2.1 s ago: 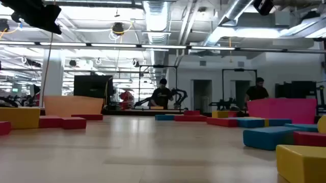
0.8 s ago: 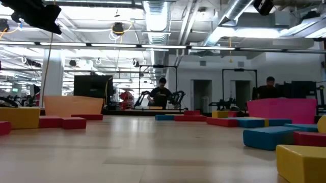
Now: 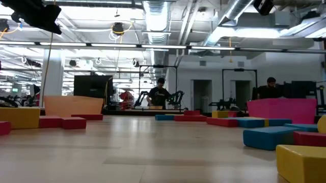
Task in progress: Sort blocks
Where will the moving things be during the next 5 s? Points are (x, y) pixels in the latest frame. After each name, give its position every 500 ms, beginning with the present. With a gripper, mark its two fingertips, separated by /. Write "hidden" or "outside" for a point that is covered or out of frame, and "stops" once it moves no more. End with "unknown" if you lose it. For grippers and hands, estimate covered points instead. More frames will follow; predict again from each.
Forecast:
robot's right gripper: outside outside outside outside outside outside outside outside outside/(214, 3) outside/(214, 3) outside

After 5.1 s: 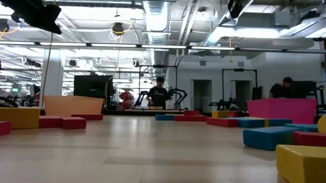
robot's right gripper: outside outside outside outside (181, 6)/(181, 8) (195, 19)/(194, 22) (210, 34)/(209, 36) (224, 39)/(223, 40) (240, 26)/(239, 31) (251, 42)/(252, 49) (234, 59)/(236, 65)

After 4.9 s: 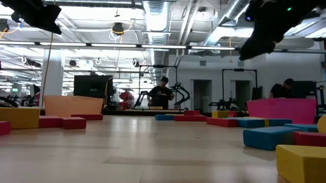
robot's right gripper: (238, 54)/(239, 60) (204, 53)/(205, 59) (187, 30)/(189, 38) (183, 11)/(185, 21) (175, 4)/(178, 15) (187, 46)/(189, 51) (199, 62)/(201, 64) (211, 75)/(215, 75) (213, 104)/(212, 99) (216, 113)/(213, 108) (217, 115)/(215, 112)

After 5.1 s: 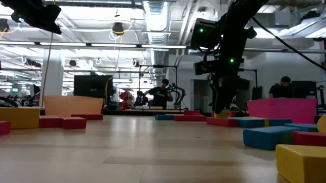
small yellow block: (221, 115) (219, 115) (218, 115) (216, 114) (216, 108) (240, 87) (256, 90) (267, 98) hidden hidden hidden
pink plastic bin: (282, 111) (282, 111) (282, 111) (282, 111) (282, 111) (282, 111) (282, 111) (282, 111) (271, 111) stops
robot's right gripper: (217, 115)/(215, 112) (211, 110)/(207, 105) (220, 120)/(218, 116) (216, 120)/(215, 117) (210, 111)/(209, 109) (243, 88)/(242, 84) (260, 78)/(262, 74) (265, 101)/(269, 98) (250, 104)/(254, 102) (250, 104)/(257, 101) (245, 84)/(253, 83)

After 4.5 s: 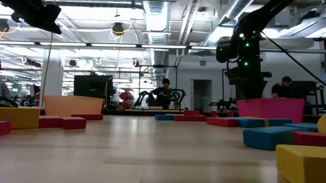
long flat red block: (87, 117) (87, 117) (87, 117) (87, 117) (87, 117) (87, 117) (89, 114) (97, 99) (106, 85) (114, 70) (119, 54)
robot's left gripper: (60, 33)/(60, 33) (60, 33)/(60, 33) (61, 34)/(61, 34) (68, 37)/(68, 37) (46, 74)/(46, 74) (69, 100)/(67, 101) (76, 111)/(74, 117) (74, 126)/(73, 128) (79, 121)/(78, 122) (111, 69)/(108, 66) (122, 45)/(119, 42)
robot's right gripper: (250, 104)/(257, 101) (245, 84)/(253, 83) (234, 59)/(241, 63) (230, 52)/(233, 58) (230, 58)/(231, 62) (228, 60)/(229, 64) (230, 58)/(230, 62) (230, 54)/(229, 58) (211, 40)/(211, 45) (151, 36)/(154, 41) (135, 22)/(139, 30)

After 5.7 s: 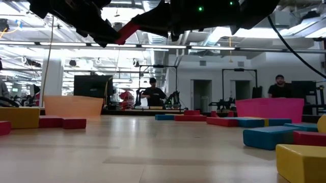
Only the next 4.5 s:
long flat red block: (127, 32) (174, 33) (293, 18) hidden hidden hidden hidden hidden hidden hidden
robot's left gripper: (124, 42)/(121, 38) (119, 56)/(110, 49) (111, 74)/(102, 69) (110, 76)/(101, 70) (110, 76)/(101, 70) (109, 77)/(100, 71) (106, 80)/(96, 75) (105, 82)/(95, 76) (83, 95)/(70, 92) (58, 97)/(35, 91)
robot's right gripper: (134, 22)/(136, 25) (181, 19)/(180, 24) outside/(294, 6) outside outside outside outside outside outside (308, 39)/(302, 41)

